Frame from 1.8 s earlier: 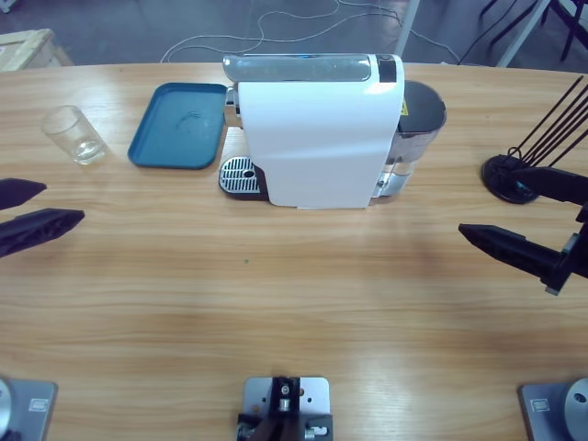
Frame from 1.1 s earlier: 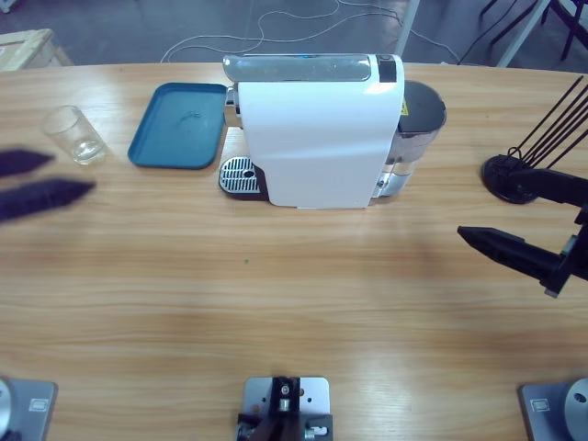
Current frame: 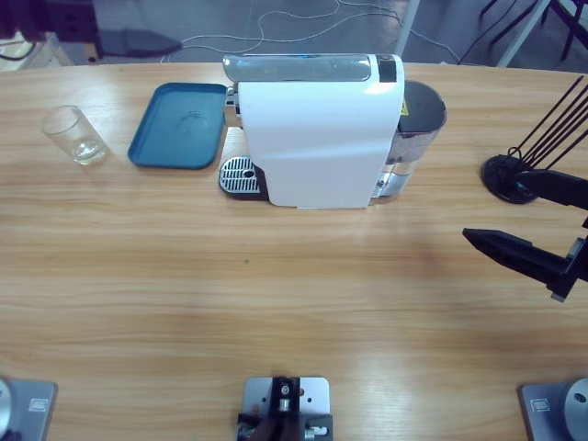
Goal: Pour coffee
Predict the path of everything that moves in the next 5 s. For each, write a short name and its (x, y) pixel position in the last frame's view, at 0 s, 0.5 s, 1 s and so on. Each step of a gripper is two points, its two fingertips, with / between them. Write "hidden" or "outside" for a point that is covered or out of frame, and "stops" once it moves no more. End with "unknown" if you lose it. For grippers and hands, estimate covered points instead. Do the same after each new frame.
chrome coffee machine lever: (297, 68) (297, 68) (297, 68) (297, 68) (299, 46) (344, 27) (366, 20) stops
left gripper: (182, 45)/(191, 0) (209, 72)/(211, 0) (221, 75)/(227, 1) (231, 67)/(236, 0) (242, 27)/(246, 0) outside (54, 98)/(0, 81) (53, 191)/(1, 175) (46, 189)/(0, 175) (39, 188)/(0, 174) (37, 187)/(0, 174)
right gripper: (462, 231)/(515, 176) (462, 231)/(515, 176) (462, 231)/(515, 176) (462, 231)/(515, 176) (462, 231)/(515, 176) (494, 225)/(547, 182) (541, 153)/(582, 134) (532, 165)/(569, 145) (513, 178)/(548, 165) (505, 175)/(534, 182) (506, 178)/(529, 186)

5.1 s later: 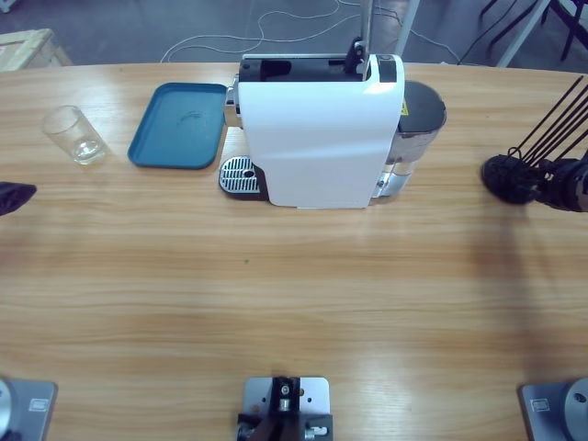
blue coffee capsule: (526, 182) hidden hidden hidden hidden hidden (315, 29) (267, 45) (262, 56) (259, 58) (277, 54)
right gripper: (506, 179)/(528, 186) (510, 185)/(523, 179) (513, 184)/(522, 176) (515, 177)/(525, 169) (468, 147)/(478, 134) (388, 103)/(399, 81) (308, 59)/(320, 28) (269, 70)/(275, 44) (266, 75)/(271, 54) (262, 76)/(268, 54) (276, 73)/(281, 51)

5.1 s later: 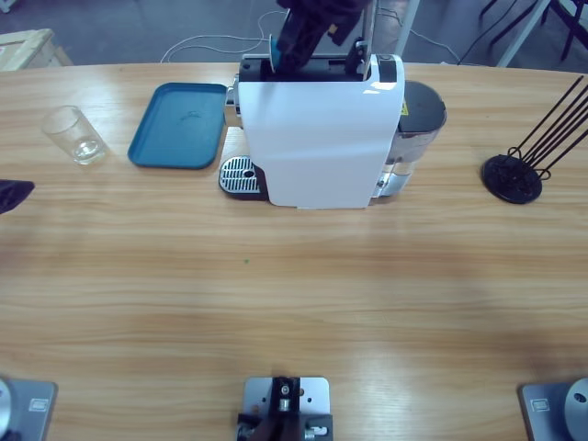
blue coffee capsule: (282, 53) (277, 36) (275, 55) (265, 55) (270, 50) (271, 56) (271, 58) hidden hidden hidden hidden
right gripper: (279, 73)/(285, 51) (280, 56)/(284, 32) (275, 74)/(280, 51) (268, 74)/(271, 51) (272, 69)/(275, 46) (273, 75)/(276, 52) (271, 81)/(276, 50) (267, 97)/(277, 39) outside outside outside

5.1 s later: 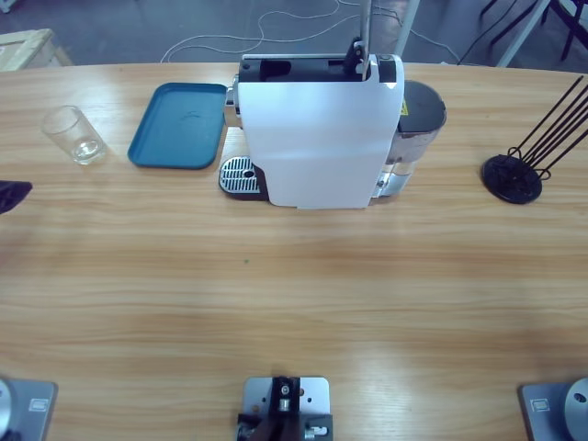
chrome coffee machine lever: (365, 20) (340, 22) (316, 35) (295, 54) (296, 60) (297, 66) stops
clear drinking glass: (74, 135) (74, 135) (74, 135) (74, 135) (74, 135) (74, 135) (74, 135) (74, 135) (74, 135) (76, 135) (91, 128)
left gripper: (32, 185)/(0, 171) (30, 183)/(0, 170) (24, 179)/(0, 166) (22, 177)/(0, 164) (22, 177)/(0, 164) (21, 176)/(0, 164) (14, 106)/(0, 96) (53, 95)/(19, 78) (88, 117)/(51, 95) (98, 123)/(71, 107) (116, 117)/(95, 108)
right gripper: outside outside outside (269, 43)/(265, 17) (265, 57)/(265, 26) (261, 70)/(265, 36) (392, 128)/(428, 83) (424, 175)/(480, 120) (409, 189)/(467, 134) (398, 192)/(455, 138) (396, 186)/(453, 134)

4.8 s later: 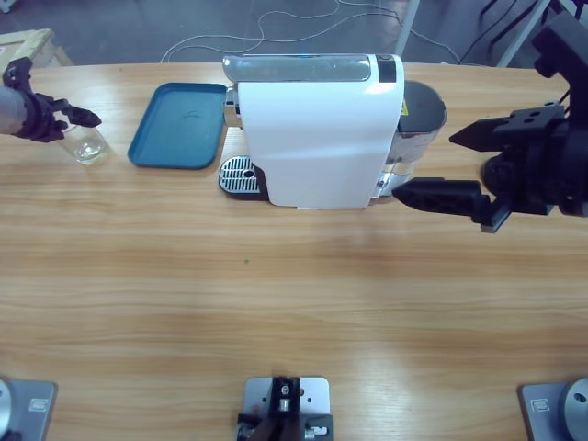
clear drinking glass: (77, 135) (119, 113) (198, 162) (218, 155) (226, 151) (226, 151) (226, 152) (228, 157) (231, 164) stops
left gripper: (101, 122)/(81, 113) (145, 107)/(124, 98) (224, 169)/(197, 147) (244, 163)/(218, 141) (252, 165)/(226, 144) (228, 164)/(194, 131) (155, 175)/(102, 144) (197, 157)/(163, 132) (213, 143)/(191, 123) (163, 148)/(141, 128) (186, 201)/(160, 187)
right gripper: (391, 192)/(448, 140) (405, 174)/(463, 122) (476, 188)/(534, 135) (490, 190)/(548, 137) (504, 195)/(563, 141) (508, 198)/(567, 145) (517, 209)/(574, 156) (535, 218)/(583, 164) (546, 222)/(586, 168) (541, 195)/(580, 144) (497, 98)/(542, 56)

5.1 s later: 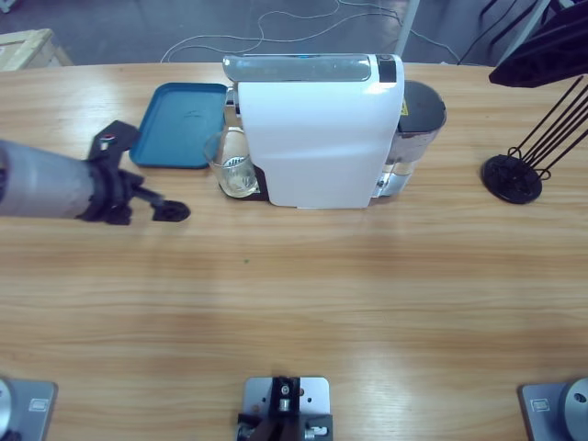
left gripper: (190, 212)/(164, 198) (225, 185)/(206, 169) (215, 206)/(189, 193) (62, 212)/(3, 182) outside (1, 230)/(0, 197) (0, 230)/(0, 197) outside outside (5, 230)/(0, 197) (6, 230)/(0, 197)
right gripper: (489, 78)/(535, 39) (518, 103)/(553, 65) (544, 108)/(579, 76) outside (404, 7)/(410, 0) (390, 38)/(395, 14) (389, 53)/(393, 31) (388, 56)/(392, 35) (381, 55)/(384, 34) outside (400, 11)/(404, 0)

